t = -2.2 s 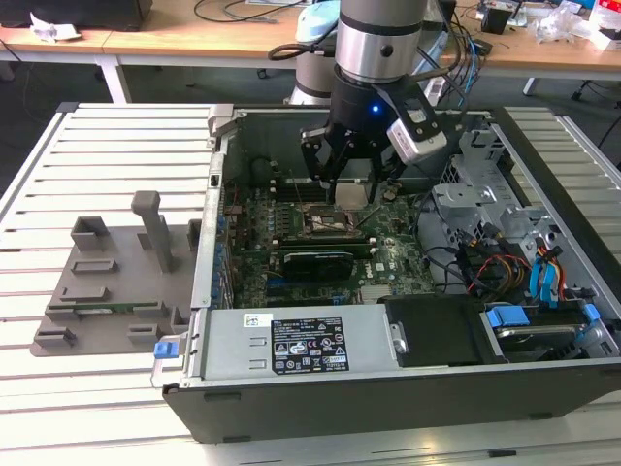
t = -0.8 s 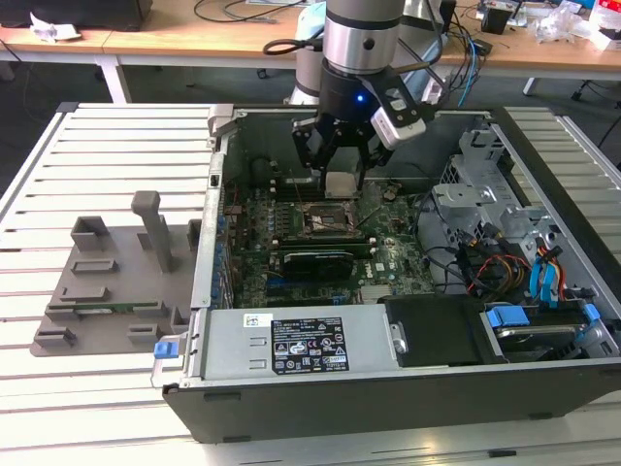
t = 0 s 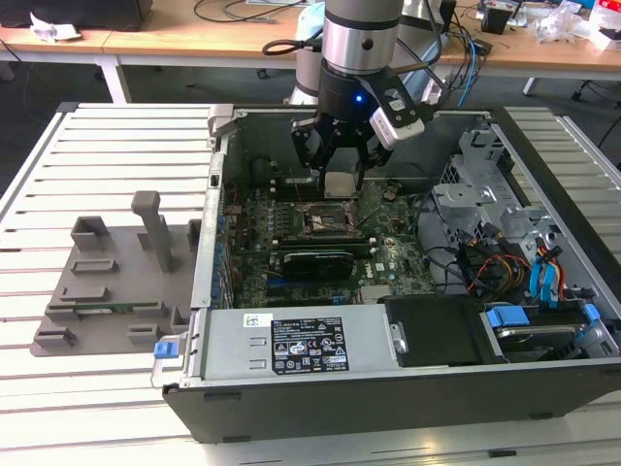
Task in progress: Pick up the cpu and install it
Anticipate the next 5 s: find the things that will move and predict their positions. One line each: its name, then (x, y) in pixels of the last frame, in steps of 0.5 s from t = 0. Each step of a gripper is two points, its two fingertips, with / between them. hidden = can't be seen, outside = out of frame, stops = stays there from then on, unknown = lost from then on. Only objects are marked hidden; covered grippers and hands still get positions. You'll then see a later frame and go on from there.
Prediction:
gripper: (354, 189)/(323, 190) (354, 189)/(323, 190) (354, 191)/(323, 190) (354, 193)/(323, 190) (354, 194)/(323, 190) (353, 196)/(322, 190) (352, 198)/(322, 190) (351, 199)/(322, 190) (351, 201)/(322, 191) stops

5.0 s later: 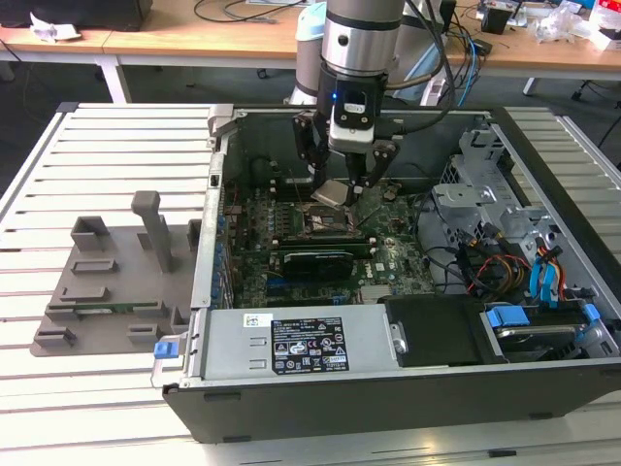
gripper: (349, 205)/(321, 192) (347, 207)/(321, 194) (346, 208)/(321, 194) (345, 209)/(320, 194) (343, 209)/(320, 194) (342, 210)/(320, 194) (341, 210)/(319, 194) (339, 211)/(319, 193) stops

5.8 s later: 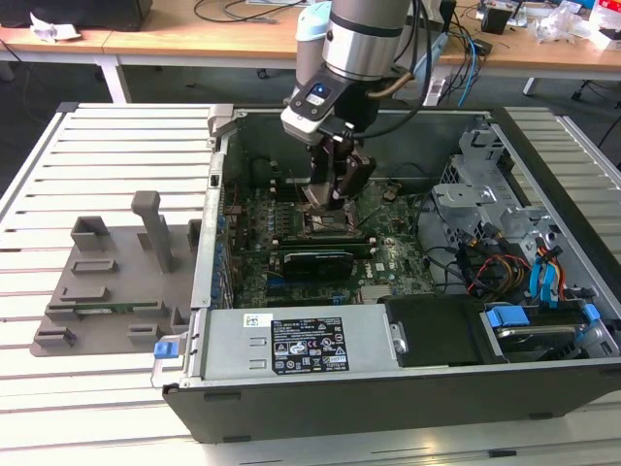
gripper: (332, 210)/(319, 190) (331, 210)/(319, 190) (330, 209)/(319, 189) (328, 209)/(319, 189) (327, 209)/(319, 188) (326, 208)/(319, 188) (326, 208)/(319, 188) (330, 209)/(323, 188) (340, 209)/(333, 189) stops

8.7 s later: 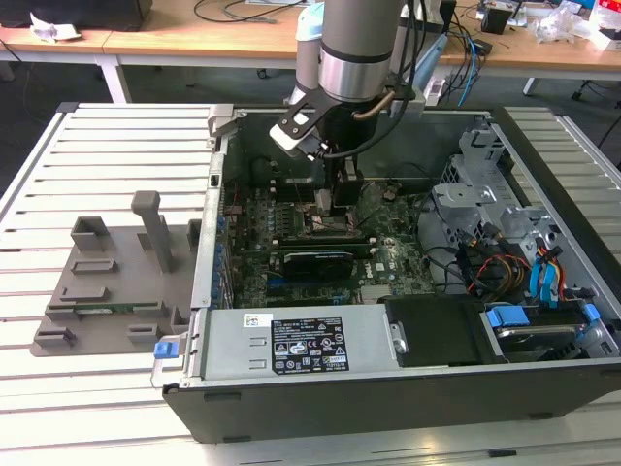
silver square CPU: (331, 202) (331, 203) (331, 205) (331, 207) (330, 208) (330, 209) (329, 210) (329, 211) (328, 213) stops
gripper: (336, 216)/(331, 195) (336, 218)/(331, 197) (336, 218)/(331, 198) (336, 220)/(330, 199) (334, 216)/(329, 196) (333, 217)/(328, 197) (332, 221)/(327, 202) (331, 224)/(327, 204) (331, 226)/(327, 206) (331, 227)/(327, 207) (330, 232)/(326, 212)

